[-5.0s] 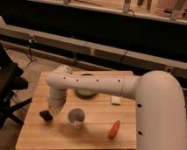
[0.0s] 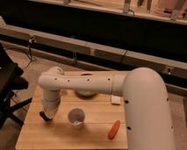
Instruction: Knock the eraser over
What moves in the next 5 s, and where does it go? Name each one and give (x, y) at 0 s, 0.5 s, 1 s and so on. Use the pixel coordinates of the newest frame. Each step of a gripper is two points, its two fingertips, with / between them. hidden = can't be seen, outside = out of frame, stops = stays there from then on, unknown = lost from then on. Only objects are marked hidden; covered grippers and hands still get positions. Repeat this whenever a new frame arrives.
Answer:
black eraser: (46, 116) (46, 116) (46, 116) (46, 116) (46, 116) (46, 116) (46, 116) (45, 116) (44, 115) (43, 114) (39, 111)
robot gripper: (49, 118)/(51, 118) (49, 119)/(51, 118) (49, 119)/(51, 119) (48, 119)/(51, 119) (48, 119)/(50, 119) (48, 119)/(50, 119) (48, 120)/(50, 119) (47, 118)/(50, 118) (47, 116)/(49, 116) (45, 114)/(48, 114) (39, 114)/(42, 113)

